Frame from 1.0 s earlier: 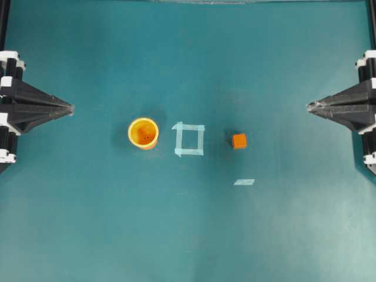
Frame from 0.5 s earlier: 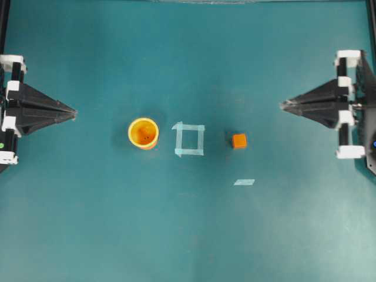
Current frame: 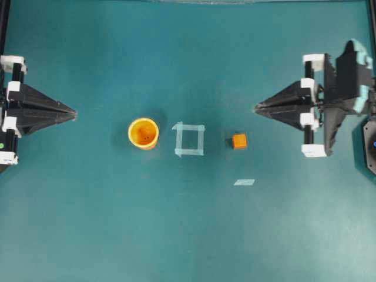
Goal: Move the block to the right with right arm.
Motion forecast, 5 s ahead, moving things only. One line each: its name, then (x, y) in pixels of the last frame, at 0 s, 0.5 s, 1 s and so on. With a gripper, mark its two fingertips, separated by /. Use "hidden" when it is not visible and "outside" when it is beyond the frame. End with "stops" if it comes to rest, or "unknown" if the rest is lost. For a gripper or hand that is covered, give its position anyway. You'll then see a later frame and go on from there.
orange block: (239, 141) (239, 141) (239, 141) (239, 141) hidden hidden hidden (247, 129) (278, 125) (325, 124) (366, 124)
robot's right gripper: (258, 120)/(259, 98) (244, 138)/(245, 101) (237, 146)/(236, 111) (238, 157)/(235, 123) (239, 158)/(236, 126) (236, 155)/(233, 129) (235, 150)/(233, 123) (243, 145)/(241, 116) (272, 141)/(271, 111) (328, 133)/(330, 103) (363, 138)/(365, 108)

